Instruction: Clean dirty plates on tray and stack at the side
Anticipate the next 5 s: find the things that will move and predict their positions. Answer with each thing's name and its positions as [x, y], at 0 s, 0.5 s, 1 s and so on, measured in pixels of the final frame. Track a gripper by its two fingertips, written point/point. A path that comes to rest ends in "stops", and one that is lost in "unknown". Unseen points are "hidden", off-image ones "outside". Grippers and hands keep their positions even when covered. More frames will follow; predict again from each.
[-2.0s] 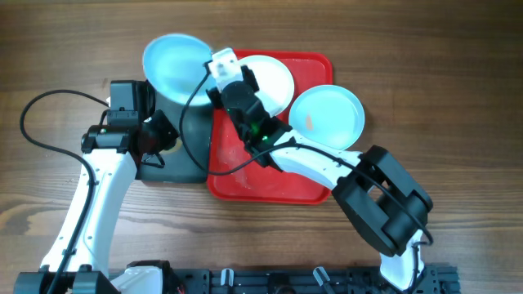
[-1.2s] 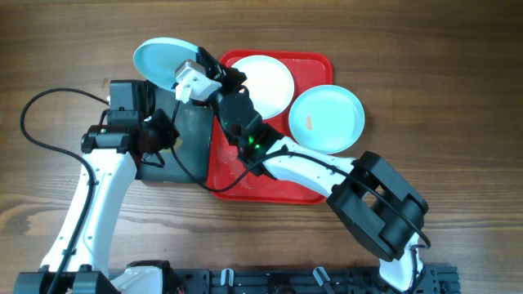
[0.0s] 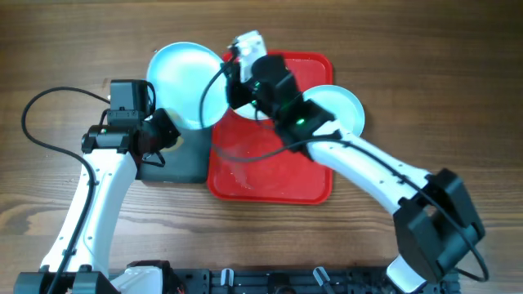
light blue plate: [187, 85] [276, 62] [385, 52] [401, 79] [391, 96] stops
mint green plate: [327, 119] [327, 119] [327, 119] [327, 119] [327, 119] [327, 119] [326, 120] [315, 128] [273, 157] [261, 159] [260, 158]
yellow-green sponge: [171, 131] [174, 125] [176, 121] [182, 120] [181, 114] [181, 115] stops
robot's left gripper: [165, 132]/[165, 132] [172, 123]/[172, 123] [175, 122]/[175, 122] [180, 120]/[181, 120] [180, 115]/[180, 115] [180, 117]/[180, 117] stops
robot's right gripper: [224, 65]/[225, 65] [330, 50]/[331, 50] [440, 65]/[440, 66] [436, 95]/[436, 95] [408, 105]/[423, 113] [361, 109]/[374, 111] [359, 112]/[366, 113] [356, 125]/[356, 125] [301, 153]/[301, 153] [289, 151]/[300, 151] [290, 140]/[297, 138]

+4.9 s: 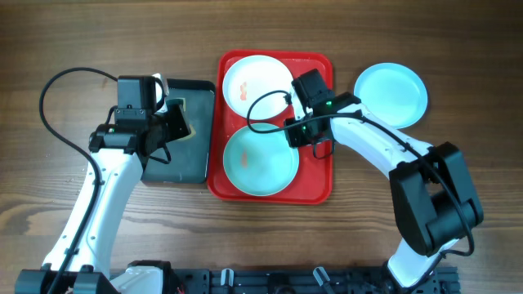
yellow-green sponge: [181, 118] [182, 121] [191, 120] [214, 131] [236, 142] [236, 145] [236, 145] [236, 146] [239, 147] [241, 146] [248, 146]
robot's left gripper: [180, 120]/[181, 120] [181, 123]/[181, 123] [190, 122]/[191, 122] [226, 131]/[226, 131] [238, 138]/[238, 138] [237, 145]/[238, 145] [238, 145]/[238, 145] [238, 147]/[238, 147] [239, 147]/[240, 147] [243, 147]/[243, 147] [248, 146]/[248, 146]
robot's right gripper: [289, 138]/[297, 137] [294, 138]/[294, 138] [295, 139]/[295, 139] [294, 140]/[295, 140] [293, 141]/[294, 141] [293, 141]/[294, 141] [290, 142]/[296, 140] [292, 155]/[298, 154] [295, 155]/[295, 155] stops

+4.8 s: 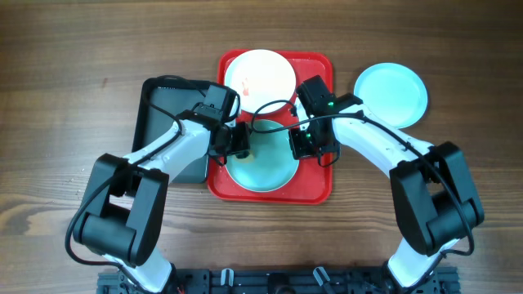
yellow-green sponge: [242, 145] [258, 147] [270, 151] [263, 150] [245, 147] [243, 156] [244, 158] [257, 159] [256, 149] [248, 145] [240, 152]
robot's left gripper: [246, 147]/[246, 147] [253, 147]/[253, 147] [278, 154]/[278, 154] [261, 155]/[261, 155] [245, 146]/[245, 146] [242, 161]/[243, 161] [245, 162]/[245, 162] [253, 161]/[253, 161] [272, 164]/[272, 164] [235, 126]/[235, 126] [241, 155]/[241, 155]

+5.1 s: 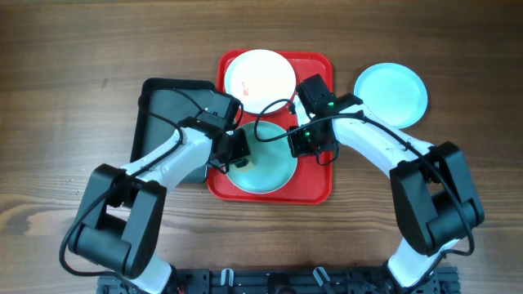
mint green plate: [260, 157] [260, 157] [260, 157] [261, 159] [253, 123] [221, 92] [183, 64] [167, 59] [184, 72] [234, 67] [322, 58]
yellow-green sponge: [241, 153] [211, 124] [175, 114] [167, 114] [163, 113] stops
robot's left gripper: [243, 155]/[243, 155] [254, 143]/[254, 143] [164, 115]/[164, 115] [164, 115]/[164, 115] [158, 112]/[158, 112] stops
robot's right gripper: [295, 151]/[295, 151] [290, 152]/[299, 150] [290, 151]/[299, 150] [293, 153]/[294, 153] [291, 115]/[291, 115] [237, 81]/[237, 81] [212, 39]/[212, 38] [185, 42]/[185, 42] [206, 57]/[206, 56] [234, 64]/[234, 64] [367, 59]/[367, 59]

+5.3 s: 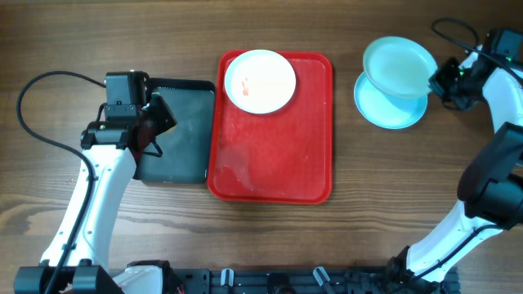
light blue plate: [391, 96] [385, 95] [373, 92] stops
mint green plate: [400, 67] [392, 86] [374, 91] stops
white plate: [260, 82] [260, 82] [260, 82] [260, 82] [260, 82] [260, 82] [264, 93] [268, 107] [272, 116] [272, 116] [266, 122]
robot's right gripper: [432, 87]/[432, 88] [423, 110]/[423, 110] [397, 110]/[405, 114] [342, 76]/[354, 79] [287, 66]/[301, 63] [291, 79]/[298, 77] [292, 81]/[297, 81] [306, 106]/[308, 106] [294, 96]/[308, 91] [295, 102]/[305, 98] [300, 117]/[300, 117]

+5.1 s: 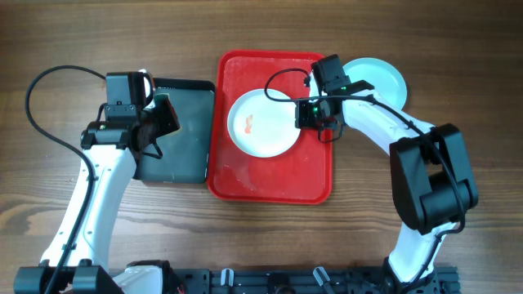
white plate: [264, 123] [264, 132] [265, 137] stops
yellow-green sponge: [167, 114] [166, 115] [168, 118] [217, 123] [240, 122] stops
robot's left gripper: [166, 116]/[166, 116] [166, 117]/[166, 117] [165, 118]/[165, 118] [217, 124]/[217, 124] [241, 121]/[242, 121] [243, 120]/[243, 120] [243, 122]/[243, 122] stops
robot's right gripper: [298, 122]/[299, 122] [298, 132]/[298, 132] [292, 121]/[302, 120] [293, 122]/[302, 120] [297, 130]/[304, 129] [296, 135]/[302, 134] [297, 135]/[301, 135] stops

